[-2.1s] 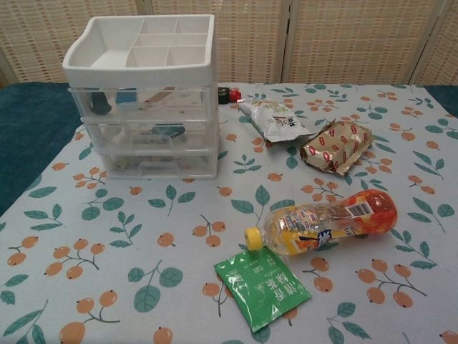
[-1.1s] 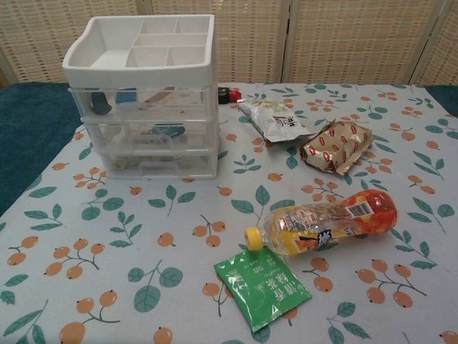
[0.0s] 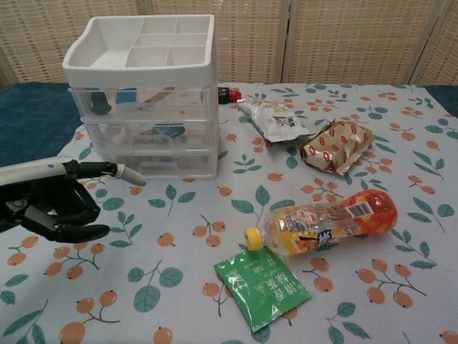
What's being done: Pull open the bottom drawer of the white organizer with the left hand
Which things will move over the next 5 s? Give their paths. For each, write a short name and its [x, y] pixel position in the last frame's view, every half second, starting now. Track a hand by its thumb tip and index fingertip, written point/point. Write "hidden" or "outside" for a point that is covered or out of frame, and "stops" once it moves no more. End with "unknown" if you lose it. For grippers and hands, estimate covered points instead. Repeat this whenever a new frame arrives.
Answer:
left robot hand: [108, 230]/[145, 183] [147, 212]/[166, 176] [164, 192]/[169, 172] [173, 176]/[165, 172] [178, 172]/[166, 170] [179, 167]/[166, 168] [179, 164]/[166, 167] [180, 162]/[167, 165] [179, 162]/[167, 165] [176, 168]/[165, 171] [173, 175]/[162, 177]

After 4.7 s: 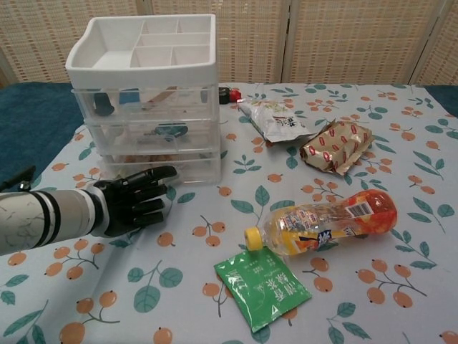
clear plastic bottom drawer: [162, 156] [162, 160] [162, 161] [162, 161] [162, 161] [162, 161] [161, 173] [160, 187] stops
brown plush keychain: [150, 153] [149, 157] [149, 158] [149, 158] [149, 158] [149, 158] [148, 170] [145, 183] stops
left robot hand: [175, 171]/[165, 174] [171, 178]/[161, 179] [152, 176]/[157, 168] [138, 184]/[150, 159] [138, 190]/[147, 160] [143, 198]/[154, 167] [143, 210]/[158, 183] [135, 234]/[154, 204] [133, 197]/[157, 163] [122, 176]/[152, 147] [118, 185]/[158, 159]

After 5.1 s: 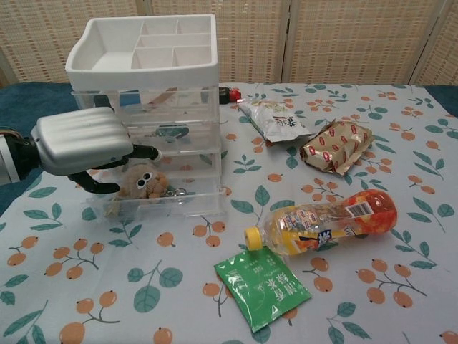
brown plush keychain: [145, 183] [145, 183] [145, 183] [145, 184] [143, 185] [143, 187] [144, 187] [143, 183] [123, 166] [64, 166] [29, 201]
left robot hand: [118, 188]/[160, 162] [119, 190]/[165, 167] [122, 194]/[166, 174] [123, 194]/[165, 179] [122, 196]/[161, 182] [126, 196]/[159, 183] [129, 198]/[159, 184] [129, 194]/[159, 176] [111, 177]/[140, 151] [51, 177]/[82, 147] [15, 212]/[48, 180]

